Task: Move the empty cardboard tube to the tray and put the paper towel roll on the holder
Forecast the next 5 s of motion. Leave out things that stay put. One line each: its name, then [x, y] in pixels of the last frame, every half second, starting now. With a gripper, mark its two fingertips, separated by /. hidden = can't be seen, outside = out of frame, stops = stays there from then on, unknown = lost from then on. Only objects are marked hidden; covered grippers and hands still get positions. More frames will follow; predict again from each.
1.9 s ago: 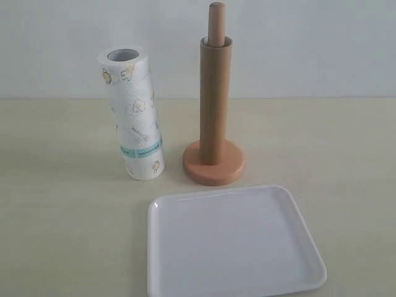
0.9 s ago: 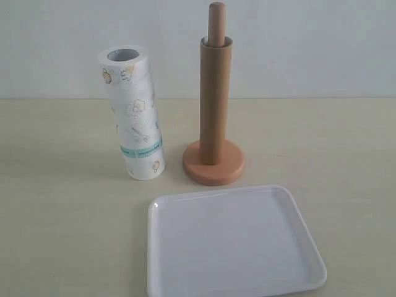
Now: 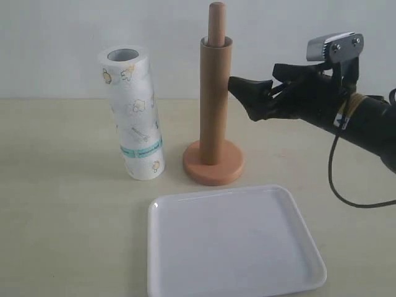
brown cardboard tube: [214, 101] [214, 101] [214, 101] [214, 101] [215, 101] [217, 100] [219, 98] [220, 81] [222, 38] [222, 13] [220, 6]
robot's right gripper: [230, 81]/[273, 68] [200, 96]/[242, 78] [203, 97]/[245, 84] [193, 87]/[236, 75] [188, 85]/[233, 73] [190, 90]/[235, 78] [200, 94]/[227, 87] [198, 87]/[222, 80] [204, 6]/outside outside outside

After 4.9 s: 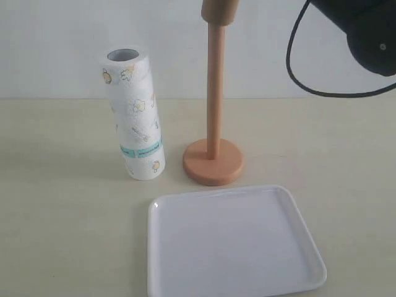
brown cardboard tube: [220, 6] hidden [328, 34] [297, 88] [246, 178] [238, 214] [236, 220] [230, 224] [230, 223] [229, 220] [229, 217]
robot's right gripper: outside outside [301, 1]/outside [268, 105]/[272, 60] [230, 202]/[225, 165] [225, 234]/[221, 201] [221, 240]/[219, 207] [216, 247]/[212, 214] [216, 247]/[212, 214] [211, 243]/[209, 200] [212, 234]/[208, 190]

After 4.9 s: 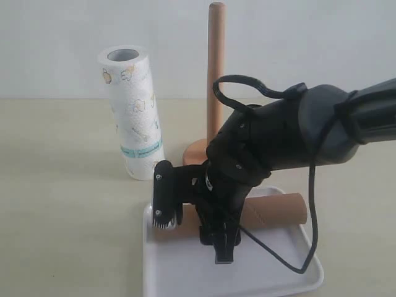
robot's right gripper: [212, 239]/[209, 195] [207, 198]/[208, 151] [264, 125]/[272, 113] [324, 67]/[324, 67] [357, 45]/[358, 45] outside outside outside stops

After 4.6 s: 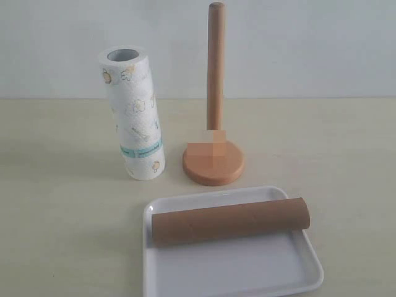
patterned paper towel roll: [134, 113] [134, 113] [134, 113] [134, 113] [134, 113] [134, 113] [134, 113] [136, 113] [135, 111] [135, 109] [123, 75]
robot's left gripper: outside outside outside [2, 74]/[56, 69] [64, 92]/[111, 114] [78, 80]/[121, 98] [95, 87]/[134, 103] [116, 85]/[152, 102] [124, 77]/[160, 93] [126, 84]/[153, 94] [120, 50]/[149, 61]

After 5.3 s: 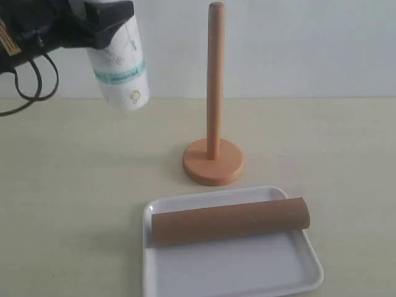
patterned paper towel roll: [111, 37] hidden hidden hidden [144, 1] [169, 2] [194, 3] [215, 5] [218, 14] [216, 21] [214, 30]
robot's left gripper: outside/[133, 3] outside outside outside outside outside outside outside outside outside outside

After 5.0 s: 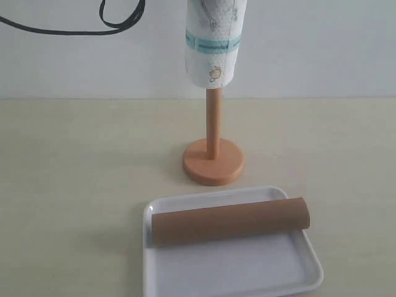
patterned paper towel roll: [214, 30] [209, 36] [202, 52] [204, 70] [205, 82] [202, 102] [200, 103] stops
wooden paper towel holder: [214, 111] [209, 110] [202, 108] [201, 110] stops
robot's left gripper: outside outside [203, 8]/[231, 23] [204, 41]/[230, 56] [206, 57]/[231, 72] [206, 61]/[234, 79] [187, 52]/[211, 66] [137, 55]/[145, 59] [136, 99]/[137, 99] [115, 148]/[117, 148] [104, 197]/[105, 200]

